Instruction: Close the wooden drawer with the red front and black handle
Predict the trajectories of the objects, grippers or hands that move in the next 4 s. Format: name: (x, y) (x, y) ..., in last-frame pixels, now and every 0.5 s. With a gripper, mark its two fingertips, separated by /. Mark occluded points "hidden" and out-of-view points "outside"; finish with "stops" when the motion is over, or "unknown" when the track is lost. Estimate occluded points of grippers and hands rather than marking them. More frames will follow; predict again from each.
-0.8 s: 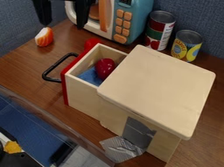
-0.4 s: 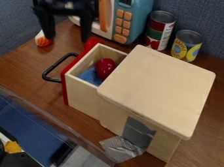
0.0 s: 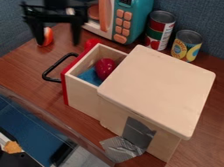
wooden drawer with red front and black handle: (103, 84) (103, 84) (103, 84) (103, 84) (103, 84) (104, 84) (122, 92) (139, 99) (144, 100)
glossy dark red ball: (105, 69) (105, 69) (105, 69) (105, 69) (105, 69) (106, 69) (120, 71) hidden hidden
blue cloth: (97, 79) (97, 79) (97, 79) (97, 79) (97, 79) (98, 80) (116, 88) hidden hidden
black robot gripper: (40, 45)/(76, 45) (26, 35)/(54, 39) (17, 35)/(39, 42) (15, 48)/(37, 58) (20, 53)/(41, 65) (27, 59)/(46, 71) (43, 71)/(62, 83) (63, 75)/(82, 88) (69, 74)/(88, 86)

